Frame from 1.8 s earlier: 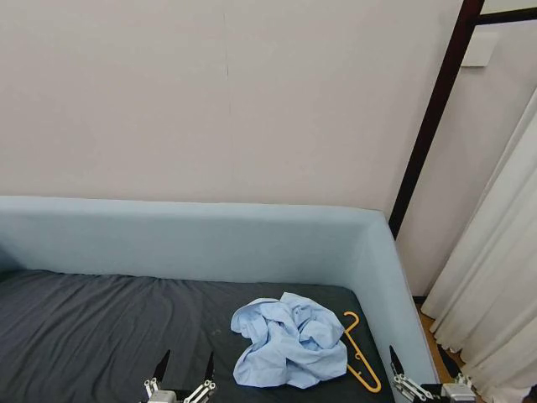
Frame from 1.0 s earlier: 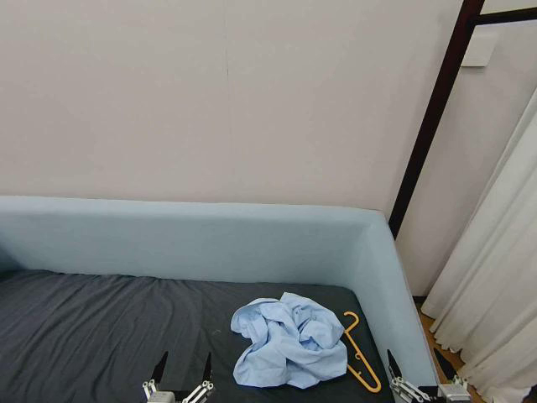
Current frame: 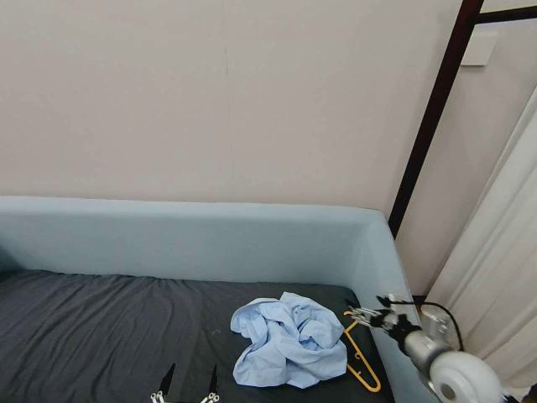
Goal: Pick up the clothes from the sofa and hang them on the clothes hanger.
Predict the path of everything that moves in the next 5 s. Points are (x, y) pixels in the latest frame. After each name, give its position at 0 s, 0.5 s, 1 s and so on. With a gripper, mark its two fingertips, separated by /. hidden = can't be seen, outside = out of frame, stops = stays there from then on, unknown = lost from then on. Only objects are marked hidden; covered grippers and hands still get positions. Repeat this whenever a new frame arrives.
light blue shirt: (289, 343) (289, 343) (289, 343) (289, 343) (288, 343) (282, 326) (272, 298) (222, 275) (225, 321) (239, 340) (251, 348)
robot's left gripper: (175, 368)/(213, 368) (162, 377)/(202, 374) (157, 383)/(197, 378) (155, 385)/(195, 380) (154, 385)/(195, 379) (154, 383)/(194, 376) (149, 379)/(190, 371) (138, 379)/(179, 368) (149, 386)/(189, 375) (152, 388)/(192, 379) (155, 384)/(195, 377)
robot's right gripper: (371, 296)/(343, 298) (298, 302)/(275, 314) (296, 311)/(277, 321) (286, 321)/(279, 325) (285, 319)/(285, 319) (292, 279)/(292, 279) (272, 225)/(272, 225) (198, 168)/(198, 169) (255, 243)/(255, 243) (322, 317)/(322, 317) (348, 319)/(343, 329)

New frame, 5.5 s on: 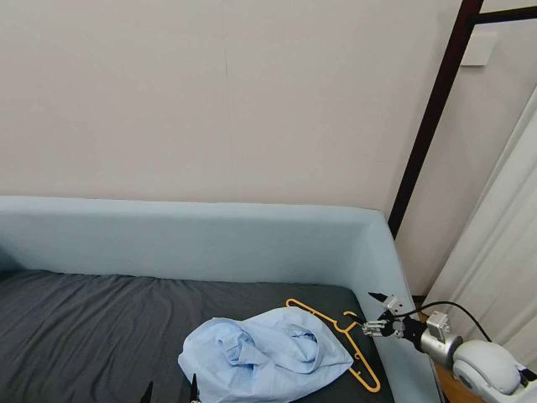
robot's left gripper: (153, 385)/(193, 377) (136, 401)/(178, 393) (138, 401)/(180, 394) (137, 401)/(179, 393) outside/(176, 395) outside/(178, 394) outside/(179, 393) (137, 401)/(178, 391) (137, 399)/(179, 390) (139, 368)/(179, 365) (170, 302)/(201, 310)
robot's right gripper: (370, 295)/(352, 314) (324, 328)/(298, 327) (297, 341)/(271, 350) (284, 342)/(260, 356) (277, 342)/(254, 360) (279, 328)/(255, 342) (279, 336)/(255, 349) (277, 351)/(264, 358) (275, 352)/(275, 352) (282, 349)/(282, 349) (291, 360)/(291, 360)

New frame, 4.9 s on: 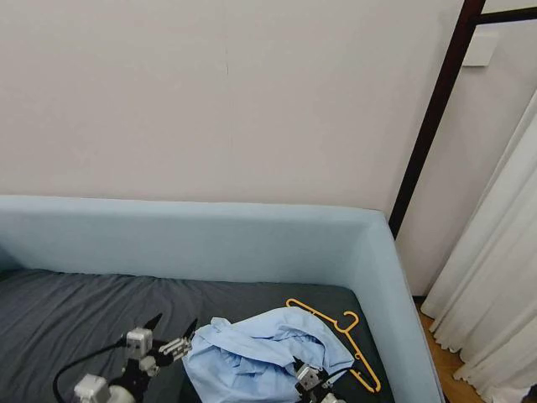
robot's left gripper: (164, 313)/(196, 318) (186, 298)/(206, 316) (243, 282)/(256, 301) (263, 300)/(270, 322) (271, 311)/(277, 334) (277, 321)/(280, 332) (277, 315)/(278, 319) (277, 312)/(284, 328) (282, 322)/(290, 336) (281, 330)/(282, 333) (284, 329)/(284, 329)

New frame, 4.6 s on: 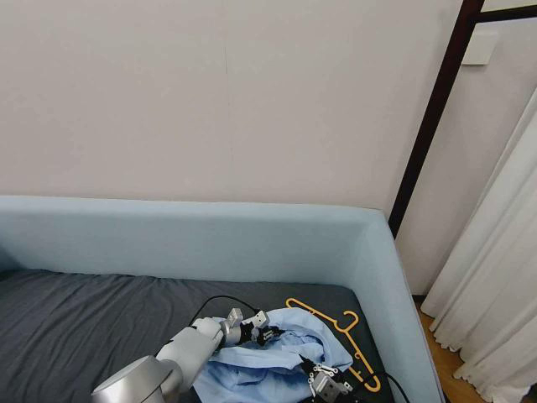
light blue shirt: (264, 356) (261, 348) (260, 333) (261, 293) (247, 246) (244, 240) (248, 260) (251, 294) (253, 338) (252, 341) (250, 343)
robot's left gripper: (282, 331)/(282, 331) (283, 324)/(283, 324) (271, 256)/(271, 256) (229, 199)/(229, 199) (188, 145)/(188, 145) (161, 142)/(161, 143) (170, 140)/(171, 140) (196, 209)/(196, 209) (209, 259)/(209, 259) stops
robot's right gripper: (300, 358)/(300, 358) (305, 356)/(305, 356) (321, 316)/(321, 316) (324, 239)/(324, 239) (309, 168)/(308, 168) (308, 180)/(308, 180) (326, 175)/(326, 176) (306, 240)/(306, 240) (290, 306)/(290, 306) (297, 319)/(292, 331) (333, 323)/(321, 353)

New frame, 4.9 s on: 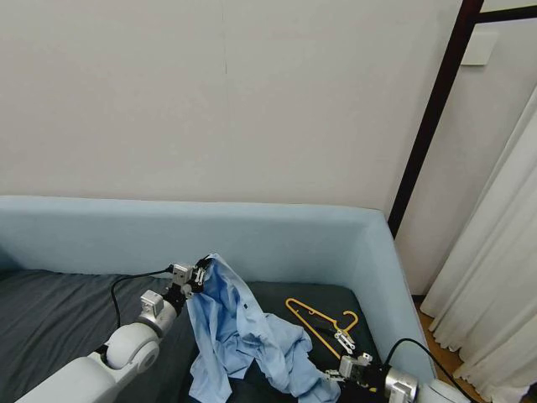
orange plastic clothes hanger: (337, 340) (337, 340) (337, 340) (337, 340) (337, 340) (337, 340) (342, 334) (349, 321) (325, 325) (302, 329) (288, 321)
robot's left gripper: (209, 257)/(209, 257) (215, 267)/(215, 267) (219, 278)/(219, 278) (217, 285)/(217, 285) (215, 291)/(215, 291) (214, 292)/(214, 292) (213, 294)/(213, 294) (214, 282)/(215, 282) (218, 270)/(218, 270) (221, 263)/(221, 263) (222, 272)/(222, 272)
robot's right gripper: (321, 329)/(313, 357) (347, 314)/(325, 331) (348, 316)/(325, 326) (358, 330)/(335, 336) (356, 340)/(340, 343) (351, 343)/(348, 343) (356, 337)/(355, 337) (374, 318)/(373, 318) (357, 311)/(356, 312) (330, 332)/(329, 334) (304, 319)/(303, 320)

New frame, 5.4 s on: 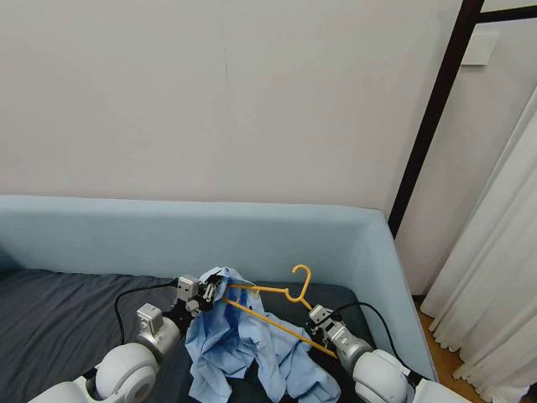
light blue shirt: (251, 345) (255, 345) (257, 343) (259, 341) (260, 340) (260, 339) (259, 337) (258, 334) stops
orange plastic clothes hanger: (284, 309) (284, 297) (287, 292) (292, 289) (294, 289) (296, 289) (293, 285) (288, 280) (284, 275) (286, 273) (291, 272)
robot's left gripper: (222, 273)/(222, 273) (233, 272)/(233, 272) (248, 266)/(248, 266) (270, 263)/(270, 263) (287, 275)/(287, 275) (299, 281)/(300, 281) (280, 289)/(288, 296) (249, 277)/(270, 297) (232, 241)/(250, 267) (258, 243)/(270, 268) (270, 252)/(277, 276)
robot's right gripper: (311, 306)/(309, 307) (310, 295)/(309, 296) (311, 292)/(310, 293) (316, 285)/(315, 286) (315, 284)/(314, 285) (318, 284)/(317, 285) (322, 274)/(321, 276) (328, 274)/(327, 275) (308, 265)/(308, 266) (317, 266)/(316, 267) (318, 264)/(317, 266)

